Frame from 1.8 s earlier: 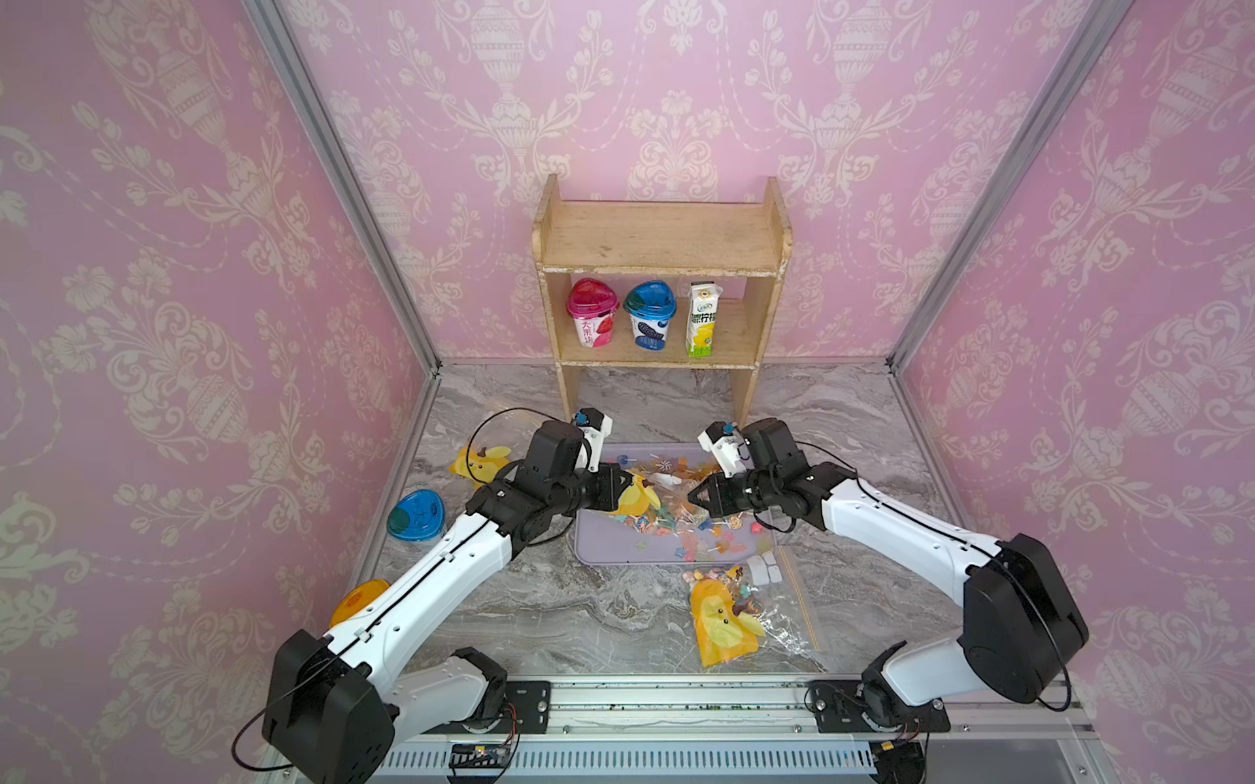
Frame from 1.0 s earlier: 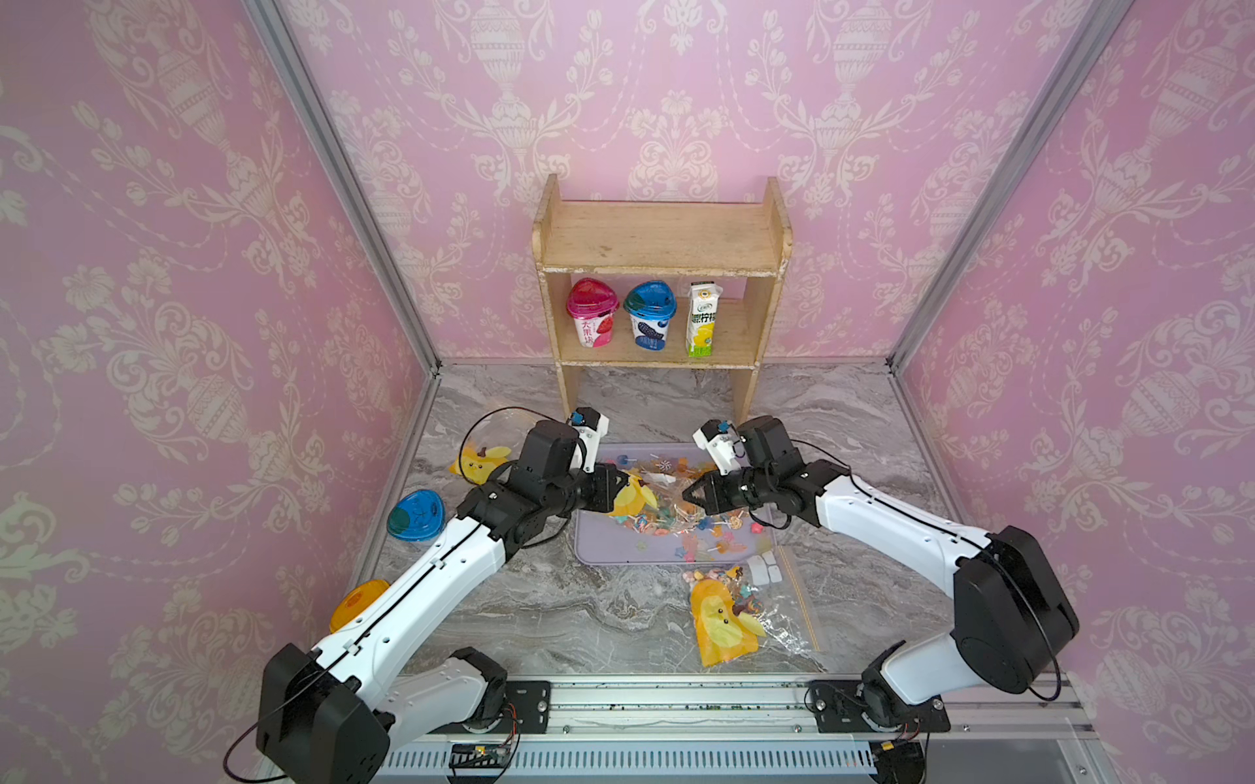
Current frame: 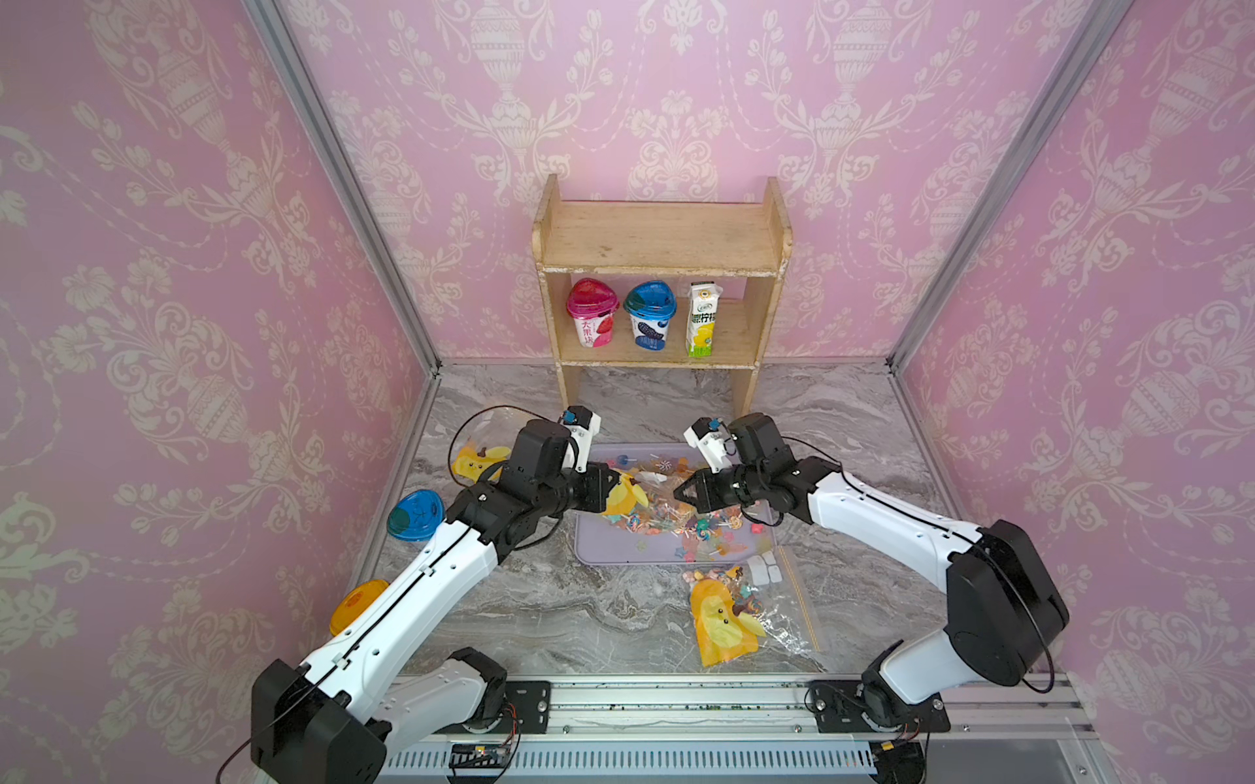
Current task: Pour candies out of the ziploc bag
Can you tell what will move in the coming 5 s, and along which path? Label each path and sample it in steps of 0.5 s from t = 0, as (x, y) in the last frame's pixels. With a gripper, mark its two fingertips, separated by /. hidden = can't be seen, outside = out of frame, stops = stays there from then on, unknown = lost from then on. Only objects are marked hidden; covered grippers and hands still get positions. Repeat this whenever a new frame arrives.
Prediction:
yellow-printed ziploc bag: (653, 490) (647, 488) (641, 486) (635, 484) (631, 483) (626, 480) (622, 478) (620, 476) (615, 475) stops
robot's left gripper: (613, 476)/(616, 477) (607, 474)/(610, 474) (604, 474)/(607, 474) (599, 471)/(602, 472) (592, 467)/(595, 468) (585, 467)/(589, 468) (581, 464)/(584, 464) (578, 463)/(581, 464) (572, 462)/(576, 462) stops
robot's right gripper: (676, 493)/(676, 493) (669, 492)/(669, 492) (659, 497)/(659, 497) (656, 492)/(657, 492) (653, 487)/(653, 487) (645, 486)/(646, 486) (639, 484)/(640, 484) (636, 484)/(636, 484) (631, 482)/(631, 481) stops

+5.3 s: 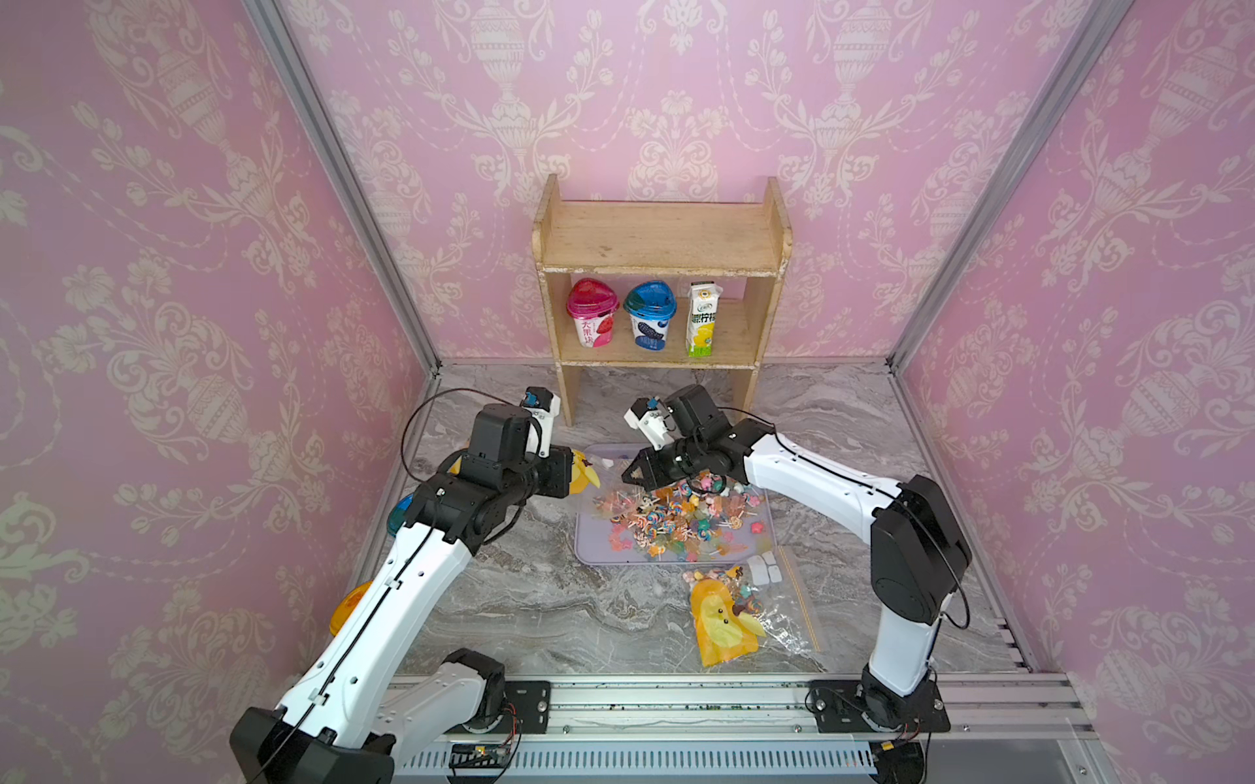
yellow-printed ziploc bag: (610, 472) (610, 472) (621, 471) (633, 469) (643, 469) (653, 470) (658, 472) stops
robot's left gripper: (566, 456)/(570, 457) (566, 456)/(569, 457) (566, 455)/(570, 455) (587, 454)/(590, 454) (618, 452)/(621, 452) (632, 445)/(635, 446) (639, 447)/(642, 448) (652, 444)/(655, 445) (662, 424)/(665, 425) stops
robot's right gripper: (625, 477)/(626, 477) (626, 476)/(626, 476) (635, 468)/(635, 468) (652, 472)/(652, 472) (678, 478)/(678, 478) (682, 478)/(682, 478) (688, 481)/(689, 481) (680, 478)/(681, 478) (672, 473)/(672, 473) (683, 497)/(691, 499) (697, 505)/(707, 507)

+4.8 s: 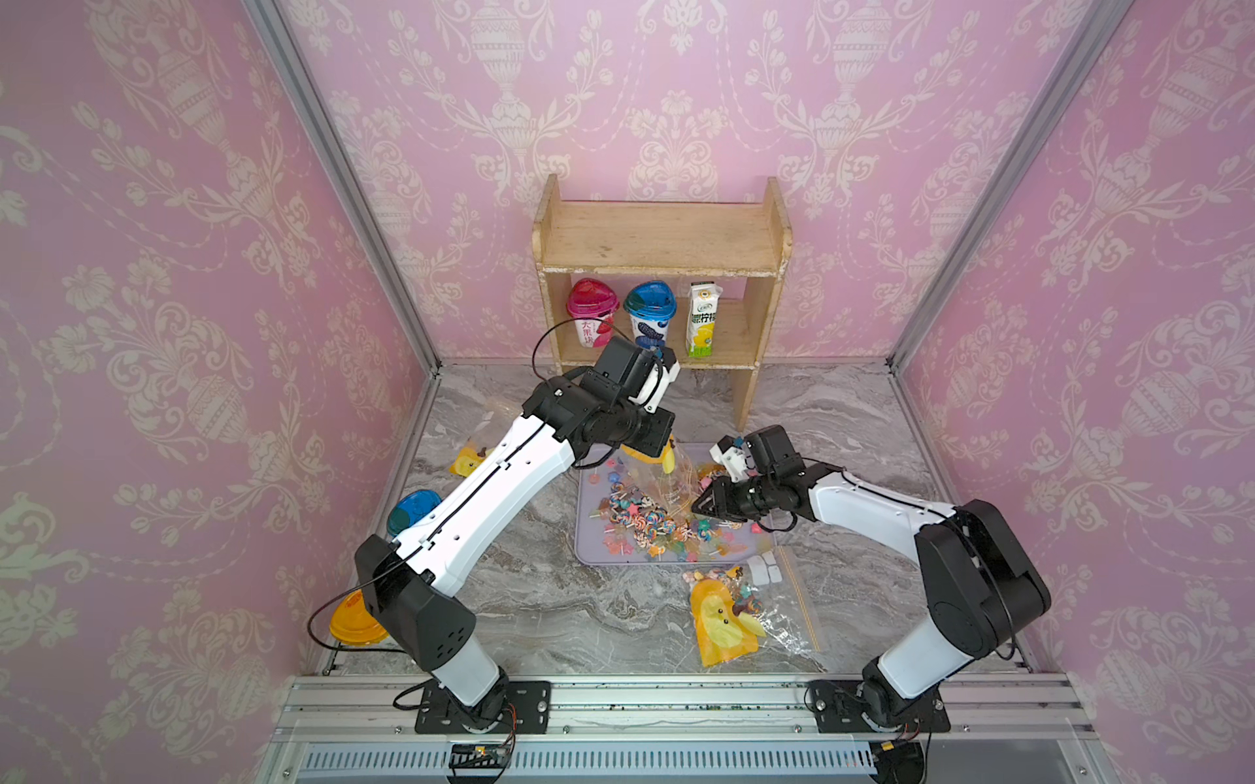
yellow-printed ziploc bag: (663, 476) (664, 488) (660, 496) (659, 496) (657, 485) (640, 466) (598, 414) (538, 394) (519, 398) (514, 404) (513, 410)
robot's left gripper: (661, 430)/(664, 431) (659, 442)/(662, 444) (647, 457)/(673, 471) (654, 463)/(654, 463) (651, 437)/(652, 437) (636, 432)/(636, 432) (568, 396)/(569, 396) (501, 386)/(501, 386) (487, 387)/(487, 387) (482, 397)/(487, 394) (468, 415)/(489, 402)
robot's right gripper: (692, 507)/(702, 510) (707, 501)/(720, 502) (709, 505)/(723, 505) (710, 504)/(723, 505) (713, 502)/(726, 503) (717, 503)/(730, 504) (729, 485)/(746, 484) (737, 481)/(757, 480) stops

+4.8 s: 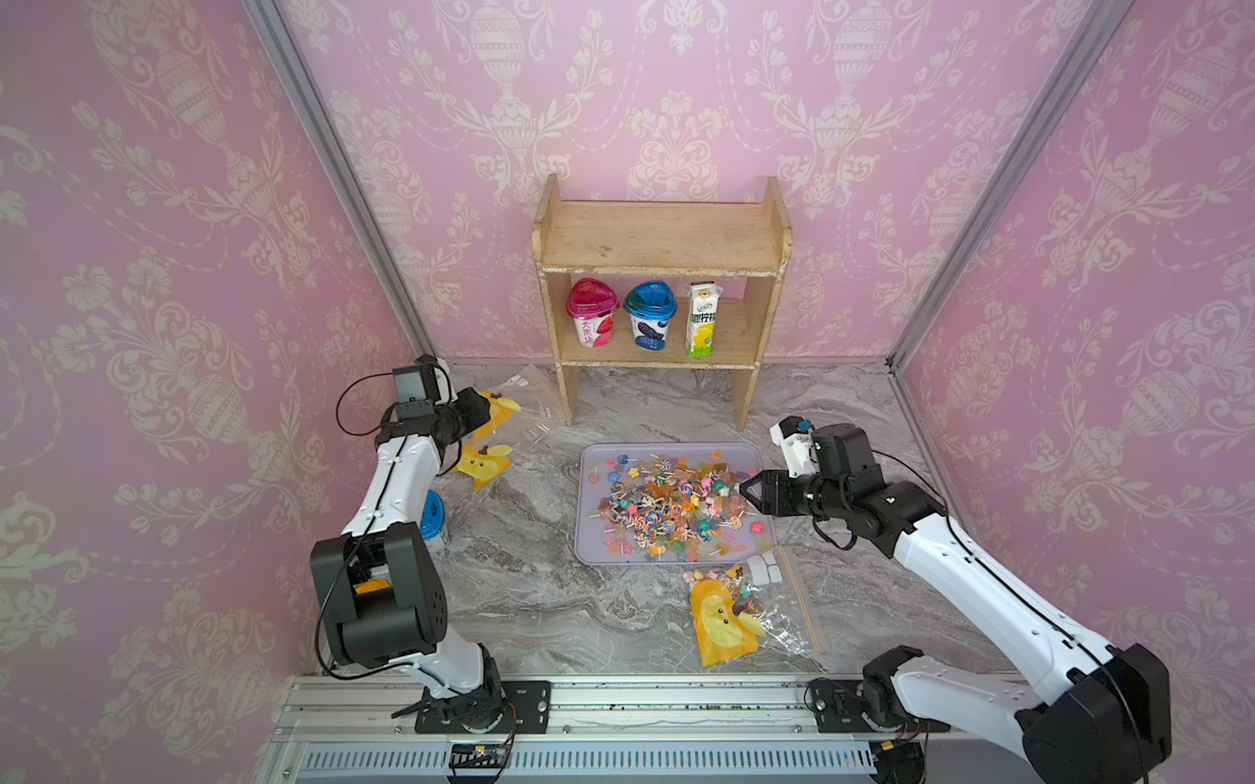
robot's left gripper: (474, 410)/(488, 402) (461, 418)/(490, 401) (442, 396)/(481, 377) (518, 392)/(564, 385) (582, 482)/(621, 482) (556, 511)/(584, 506) (564, 518)/(575, 515) (573, 507)/(574, 507) (574, 490)/(574, 490) (573, 480)/(576, 479) (559, 460)/(587, 454)
robot's right gripper: (741, 488)/(761, 488) (740, 489)/(761, 488) (737, 490)/(759, 490) (740, 487)/(766, 487) (776, 499)/(797, 505) (767, 512)/(782, 517) (763, 513)/(770, 515) (761, 507)/(763, 508) (756, 496)/(759, 497) (756, 492)/(759, 493) (763, 475)/(783, 481)

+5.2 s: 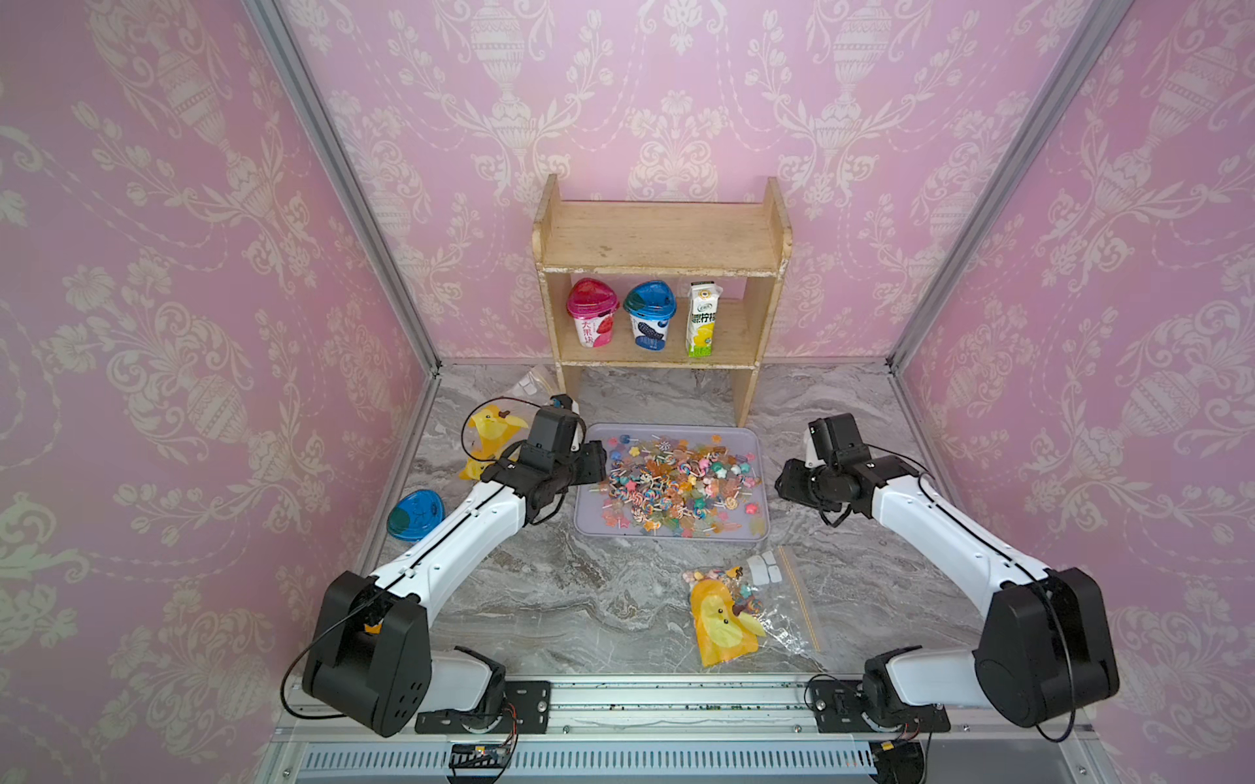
yellow-printed ziploc bag: (749, 610) (749, 609) (749, 608) (739, 595) (721, 579) stops
robot's left gripper: (576, 460)/(605, 456) (667, 545)/(700, 552) (685, 583)/(711, 588) (695, 577)/(702, 578) (662, 544)/(683, 546) (677, 520)/(704, 525) (687, 527)/(711, 532) (692, 533)/(714, 537) stops
robot's right gripper: (777, 484)/(798, 490) (798, 510)/(821, 518) (793, 516)/(815, 524) (790, 516)/(813, 524) (785, 521)/(807, 529) (769, 548)/(785, 553) (751, 552)/(763, 555) (747, 540)/(758, 542) (758, 547)/(775, 552) (760, 553)/(779, 559) (738, 546)/(754, 551)

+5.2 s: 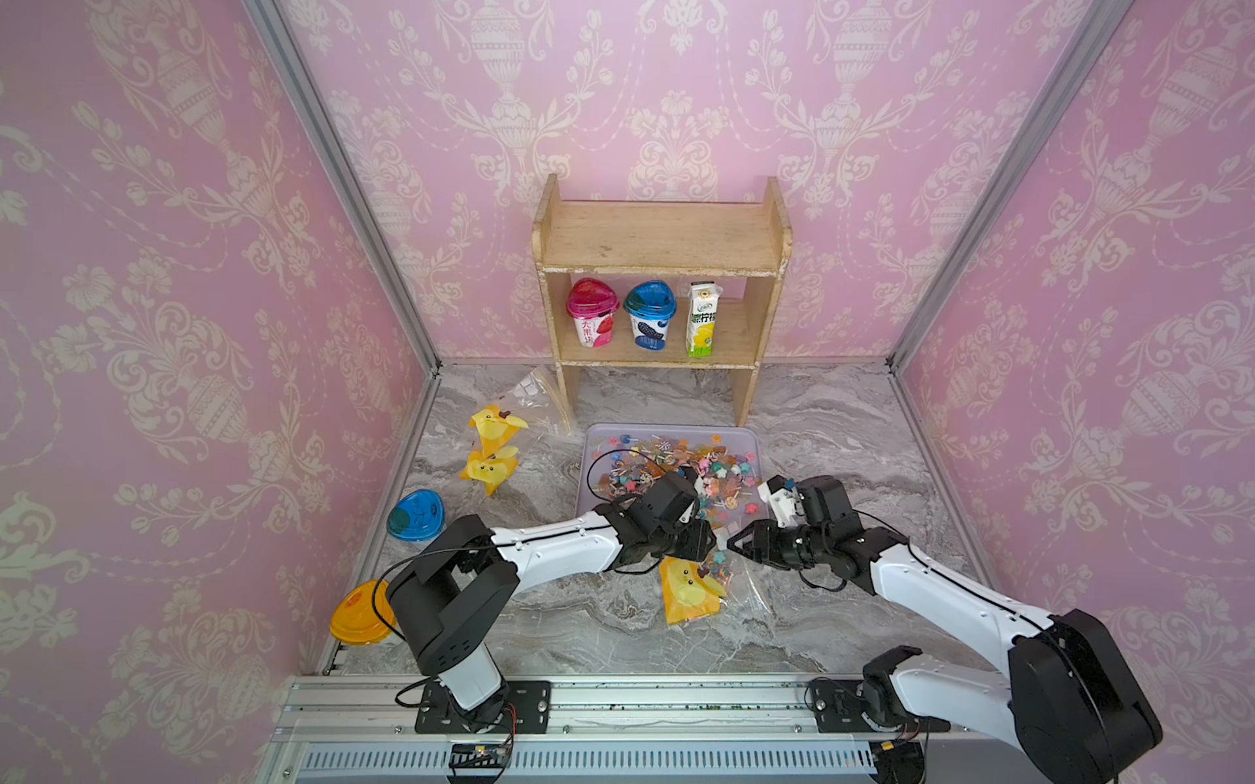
robot's left gripper: (694, 538)/(715, 542) (694, 538)/(714, 542) (697, 537)/(718, 541) (700, 537)/(720, 541) (700, 538)/(720, 541) (700, 537)/(720, 541) (716, 531)/(744, 539) (724, 547)/(750, 557) (727, 559)/(736, 563) (716, 566)/(722, 569) (712, 565)/(719, 568)
robot's right gripper: (728, 544)/(742, 548) (753, 525)/(771, 533) (756, 543)/(774, 551) (739, 547)/(753, 555) (735, 544)/(747, 550) (748, 536)/(762, 542) (767, 544)/(785, 551) (768, 544)/(784, 550) (770, 544)/(785, 549) (772, 547)/(788, 553) (760, 555)/(776, 561)

